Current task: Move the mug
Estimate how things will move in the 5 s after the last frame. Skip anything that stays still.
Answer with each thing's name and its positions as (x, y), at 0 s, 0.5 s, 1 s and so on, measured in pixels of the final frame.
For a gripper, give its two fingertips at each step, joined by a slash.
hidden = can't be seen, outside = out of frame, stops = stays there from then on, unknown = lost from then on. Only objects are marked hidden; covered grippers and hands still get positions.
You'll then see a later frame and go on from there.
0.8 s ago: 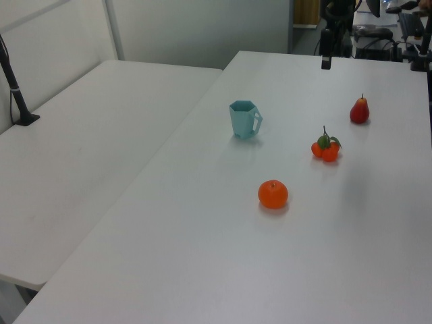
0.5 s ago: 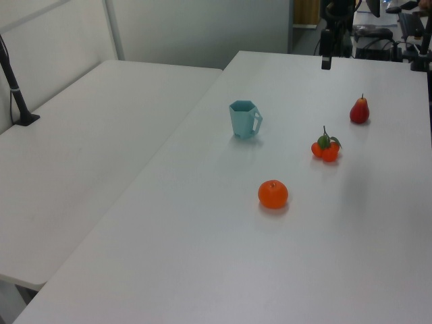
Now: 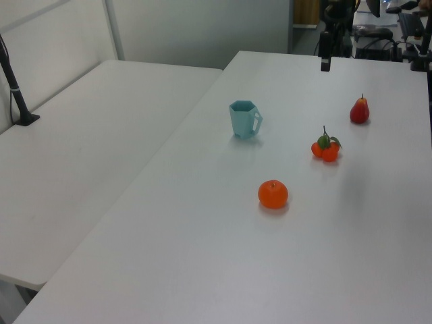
light blue hexagonal mug: (244, 119) (244, 119) (244, 119) (244, 119) (244, 119) (242, 118) (246, 118) (262, 130) (276, 149) (283, 153) (282, 153)
gripper: (334, 56)/(325, 70) (312, 63)/(300, 76) (278, 93)/(264, 106) (268, 114)/(253, 126) (261, 120)/(251, 128) (257, 124)/(253, 127) (261, 116)/(257, 119) (283, 138)/(280, 142) (292, 151)/(289, 156) (301, 150)/(295, 161) (310, 121)/(300, 143)

